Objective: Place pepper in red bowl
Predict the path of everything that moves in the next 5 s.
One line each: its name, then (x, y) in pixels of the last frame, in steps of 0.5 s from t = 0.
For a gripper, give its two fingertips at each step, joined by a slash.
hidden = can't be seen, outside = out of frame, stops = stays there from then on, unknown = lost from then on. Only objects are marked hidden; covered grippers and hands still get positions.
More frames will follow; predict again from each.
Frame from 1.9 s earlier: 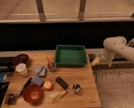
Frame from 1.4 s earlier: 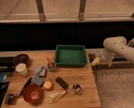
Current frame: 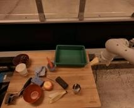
robot's right gripper: (90, 65)/(104, 64) (81, 62)/(94, 59) (72, 62)/(84, 56) (71, 62)/(82, 56) (68, 61)/(80, 54) (55, 59)/(65, 50) (42, 58)/(51, 48) (42, 58)/(51, 48) (41, 65)/(50, 55) (40, 67)/(49, 58) (40, 68)/(48, 59)

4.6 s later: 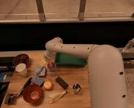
red chili pepper: (50, 63) (50, 63) (50, 63) (49, 63) (49, 64) (50, 63) (51, 62) (50, 60) (46, 58) (39, 62) (35, 66)
robot's right gripper: (40, 67)/(49, 58) (40, 68)/(48, 60) (40, 68)/(48, 59) (42, 66)/(46, 61) (44, 63)/(44, 63) (44, 61)/(44, 61) (48, 59)/(48, 59) (45, 58)/(45, 57) (41, 55)/(41, 55) (32, 60)/(33, 59) (28, 65)/(29, 64)

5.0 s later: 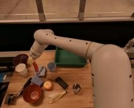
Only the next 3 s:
red chili pepper: (35, 66) (36, 66) (33, 77) (29, 87) (31, 93) (32, 94) (33, 92)
robot's right gripper: (28, 65)/(29, 64) (29, 65)/(29, 64) (24, 73)/(24, 72) (20, 85)/(20, 84) (22, 95)/(26, 89) (20, 97)/(27, 87) (20, 95)/(27, 84)

